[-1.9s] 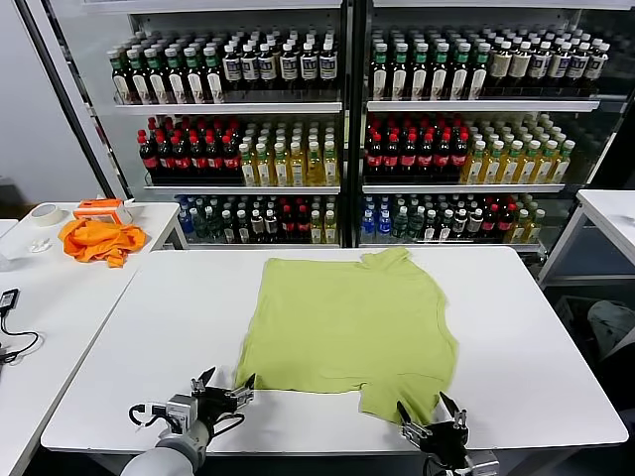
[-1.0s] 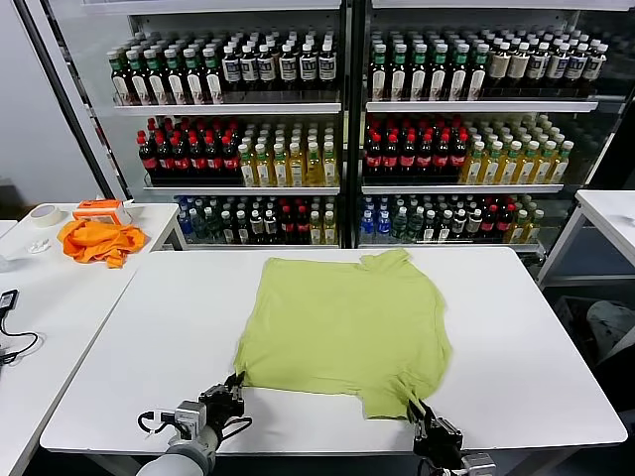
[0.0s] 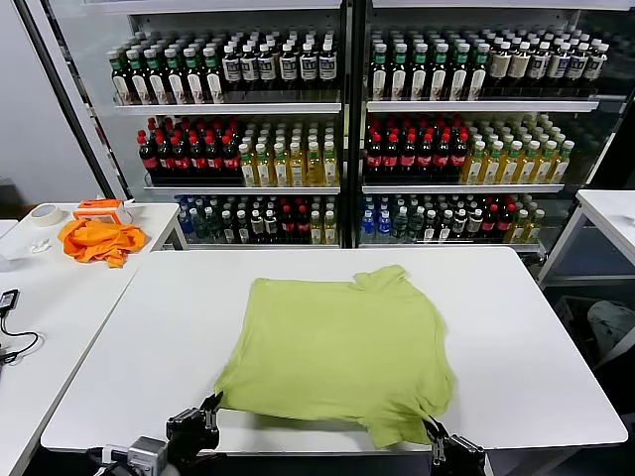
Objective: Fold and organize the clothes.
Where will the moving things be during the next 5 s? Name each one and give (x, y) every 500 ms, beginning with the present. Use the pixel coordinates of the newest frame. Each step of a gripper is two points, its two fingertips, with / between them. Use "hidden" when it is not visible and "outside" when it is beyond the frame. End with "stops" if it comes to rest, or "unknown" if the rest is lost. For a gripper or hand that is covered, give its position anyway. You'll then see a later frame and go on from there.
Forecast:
green T-shirt: (343, 355) (344, 342) (344, 331) (345, 328) (345, 326) (345, 326) (344, 327) (343, 330) (337, 347) (332, 367) (332, 370)
robot's left gripper: (221, 390)/(223, 391) (233, 354)/(235, 355) (246, 329)/(248, 330) (249, 325)/(251, 325) (235, 320)/(251, 322) (222, 331)/(257, 335) (230, 346)/(253, 350) (237, 354)/(240, 354) (223, 374)/(225, 375) (213, 388)/(217, 389) (201, 362)/(229, 370)
robot's right gripper: (425, 411)/(422, 412) (423, 374)/(420, 375) (420, 358)/(417, 359) (415, 356)/(412, 356) (437, 354)/(413, 355) (459, 369)/(420, 371) (443, 375)/(423, 376) (435, 381)/(432, 381) (433, 404)/(430, 405) (437, 415)/(428, 417) (460, 374)/(426, 381)

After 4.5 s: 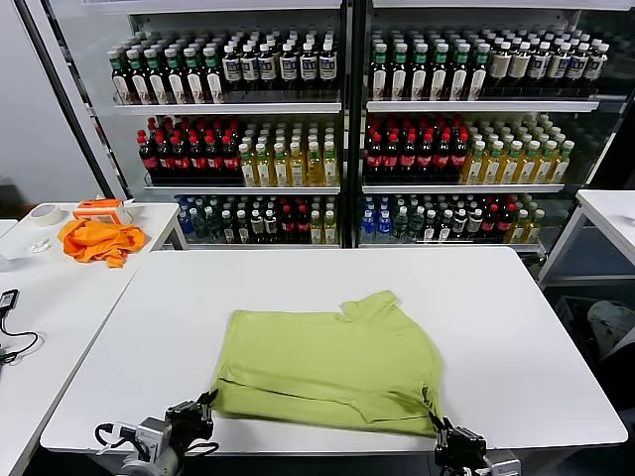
green T-shirt: (332, 367) (332, 370) (332, 370) (332, 370) (332, 370) (332, 370) (332, 370) (332, 370) (331, 372) (330, 379) (329, 386)
robot's left gripper: (213, 388)/(217, 389) (201, 362)/(229, 370) (214, 325)/(251, 335) (220, 301)/(252, 310) (220, 302)/(252, 309) (223, 306)/(249, 312) (237, 309)/(244, 311) (236, 304)/(238, 304) (238, 316)/(240, 316) (234, 325)/(236, 326) (231, 335)/(233, 336)
robot's right gripper: (437, 415)/(428, 417) (460, 374)/(426, 381) (439, 318)/(401, 322) (412, 292)/(378, 294) (401, 297)/(368, 298) (392, 297)/(365, 298) (382, 297)/(372, 298) (383, 292)/(380, 292) (394, 311)/(391, 311) (400, 332)/(397, 333) (398, 349)/(395, 350)

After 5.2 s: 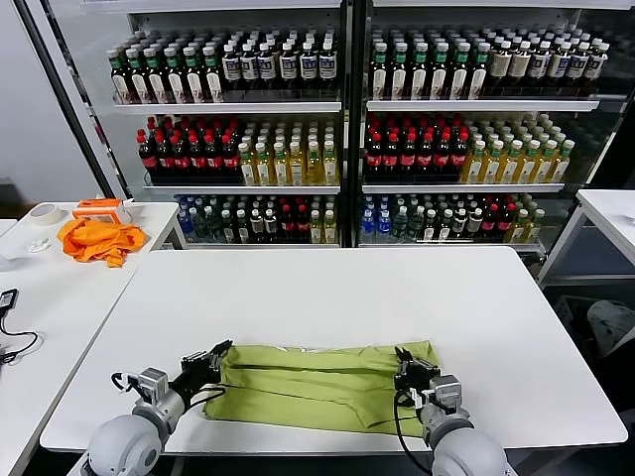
green T-shirt: (328, 388) (328, 389) (328, 389) (328, 389) (328, 389) (313, 386) (273, 381) (223, 377) (249, 375) (255, 374) (258, 375)
robot's left gripper: (232, 340)/(234, 341) (232, 344)/(235, 345) (219, 341)/(244, 346) (209, 358)/(246, 359) (225, 367)/(241, 367) (223, 358)/(226, 358) (128, 339)/(132, 339) (149, 328)/(152, 328) (239, 330)/(242, 331) (273, 334)/(276, 334) (288, 334)/(298, 334)
robot's right gripper: (400, 351)/(397, 352) (402, 360)/(394, 362) (423, 358)/(392, 365) (435, 357)/(394, 366) (437, 358)/(396, 367) (442, 352)/(401, 362) (441, 348)/(399, 357) (447, 349)/(405, 358) stops

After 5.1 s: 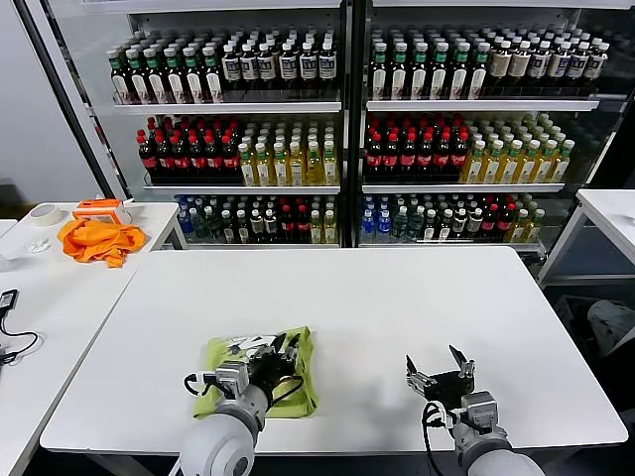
green T-shirt: (258, 375) (258, 375) (258, 375) (258, 375) (253, 373) (202, 363) (155, 350) (231, 355) (255, 340) (166, 324) (151, 332)
robot's left gripper: (288, 333)/(300, 334) (217, 331)/(254, 330) (190, 353)/(230, 353) (199, 365)/(227, 364) (221, 362)/(226, 362) (157, 331)/(161, 331) (147, 314)/(150, 314) (258, 327)/(261, 328) (268, 310)/(271, 310) (151, 293)/(154, 294) (143, 288)/(146, 290)

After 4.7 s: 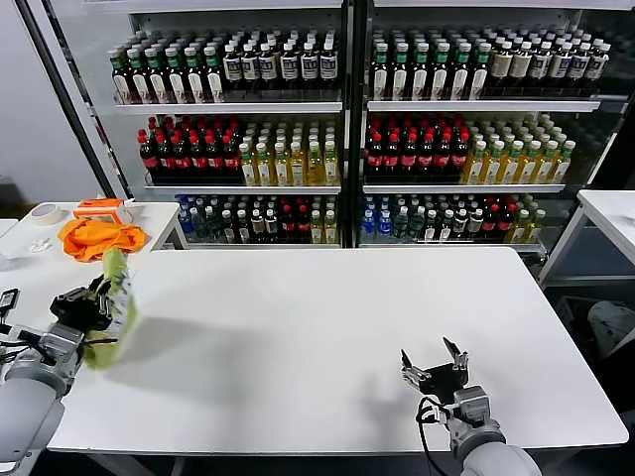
green T-shirt: (107, 312) (189, 350) (220, 346) (250, 341) (266, 346) (272, 348) (272, 348) (272, 348) (283, 350) (321, 355) (348, 358)
robot's left gripper: (108, 274)/(112, 276) (197, 312)/(199, 314) (261, 317)/(264, 318) (286, 306)/(293, 306) (248, 285)/(278, 285) (184, 279)/(227, 282) (178, 284)/(222, 288) (176, 288)/(219, 292) (177, 287)/(220, 291) (183, 288)/(225, 292) (193, 288)/(235, 295)
robot's right gripper: (443, 342)/(403, 353) (450, 341)/(409, 352) (449, 339)/(408, 349) (452, 333)/(411, 343) (431, 334)/(392, 343) (367, 341)/(330, 349) (344, 347)/(308, 352) (326, 353)/(305, 356) (325, 346)/(322, 347) (366, 344)/(363, 344) (403, 352)/(397, 353)

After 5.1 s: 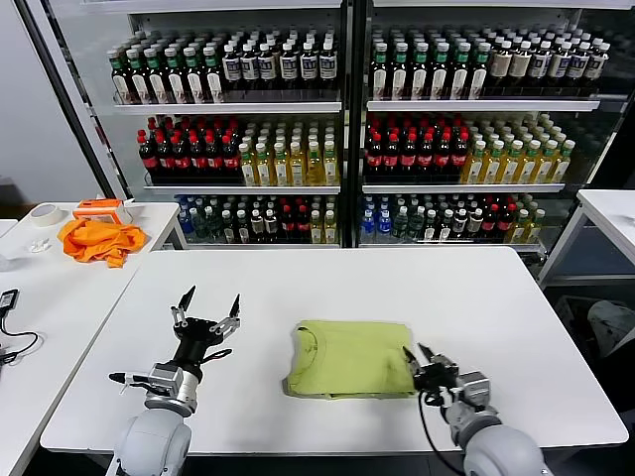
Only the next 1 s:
robot's right gripper: (413, 349)/(402, 351) (469, 305)/(434, 310) (489, 293)/(448, 297)

